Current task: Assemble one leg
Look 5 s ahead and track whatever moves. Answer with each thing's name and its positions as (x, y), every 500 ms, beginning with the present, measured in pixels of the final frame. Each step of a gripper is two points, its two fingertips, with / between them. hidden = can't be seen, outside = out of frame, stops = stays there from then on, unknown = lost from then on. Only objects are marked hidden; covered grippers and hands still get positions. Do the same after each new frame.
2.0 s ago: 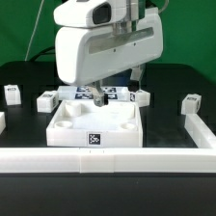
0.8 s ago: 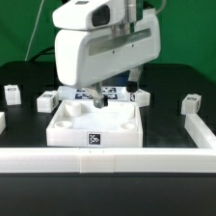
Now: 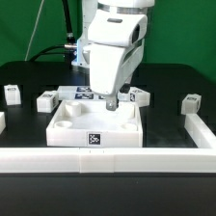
white square tabletop: (96, 124) (96, 124) (96, 124) (96, 124) (96, 124) (96, 125) (101, 126) (117, 129) (122, 129) (142, 133) (148, 134)
gripper: (113, 108)/(123, 94) (106, 106)/(110, 93) (107, 105)/(108, 91) (107, 115)/(109, 101) (108, 111)/(109, 104) (108, 108)/(108, 107) (110, 110)/(110, 108) (119, 111)/(118, 110) (124, 112)/(124, 111) (146, 116)/(145, 115) (148, 117)/(148, 115)

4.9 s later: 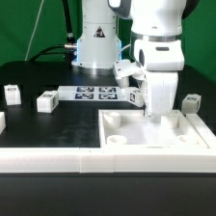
gripper: (148, 117)/(148, 115) (150, 122)/(145, 110) (151, 123)/(145, 109) (164, 101)/(159, 90) (162, 100)/(163, 89) (166, 96)/(188, 90) (170, 94)/(200, 92) (181, 91)/(211, 94) (180, 91)/(211, 95) (178, 91)/(209, 93) (172, 93)/(202, 97)

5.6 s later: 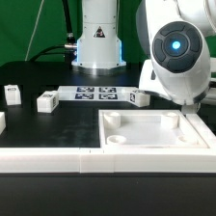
white table leg with tags: (191, 104) (191, 104) (190, 104) (188, 92) (192, 85) (192, 80) (191, 65) (198, 64) (200, 63) (182, 73) (181, 74)
gripper: (177, 98)/(206, 103) (182, 100)/(201, 103) (185, 101)/(198, 102) (182, 85)/(196, 87) (186, 78)/(200, 80) (186, 75)/(200, 75) (178, 61)/(193, 60) (189, 60)/(204, 58) (190, 59)/(206, 58) (172, 69)/(188, 67) (171, 70)/(186, 69)

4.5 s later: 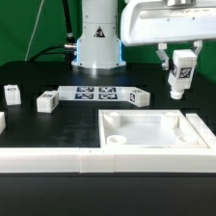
white square tabletop: (148, 134) (148, 134) (148, 134) (148, 134) (148, 134) (148, 134) (148, 133) (142, 131) stops
white table leg with tags: (182, 73) (181, 74) (189, 89) (192, 101) (190, 108) (194, 112) (195, 117) (183, 118) (180, 117) stops
gripper: (172, 69)/(188, 67) (171, 70)/(186, 69) (177, 86)/(193, 85) (180, 96)/(196, 95) (178, 103)/(194, 101) (181, 107)/(197, 105) (183, 112)/(199, 110) (171, 114)/(188, 113) (163, 115)/(195, 112) (160, 115)/(198, 112) (159, 101)/(199, 97)

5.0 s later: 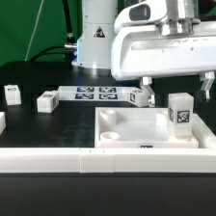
white square tabletop: (142, 131) (142, 131) (142, 131) (142, 131) (145, 132) (149, 132) (151, 132) stops
white table leg with tags: (181, 118) (180, 118) (180, 118) (180, 117) (184, 118) (189, 119) (191, 119) stops
gripper: (159, 101)/(199, 97) (161, 102)/(200, 97) (163, 105)/(200, 100) (173, 104)/(191, 101) (179, 104)/(198, 104) (181, 102)/(196, 106) (179, 101)/(199, 107) (169, 105)/(211, 108) (173, 108)/(214, 105) (180, 109)/(206, 105) (184, 108)/(202, 106)

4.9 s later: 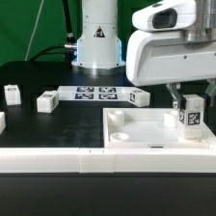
white table leg with tags: (191, 120) (189, 120) (190, 121) (192, 122) stops
gripper: (184, 108)/(202, 106) (179, 108)/(198, 108) (181, 107)/(195, 110) (182, 107)/(193, 111) (173, 105)/(208, 110) (172, 108)/(214, 109) (172, 111)/(210, 109) (181, 110)/(200, 109) (184, 109)/(202, 112) (189, 108)/(200, 113) (188, 107)/(200, 115)

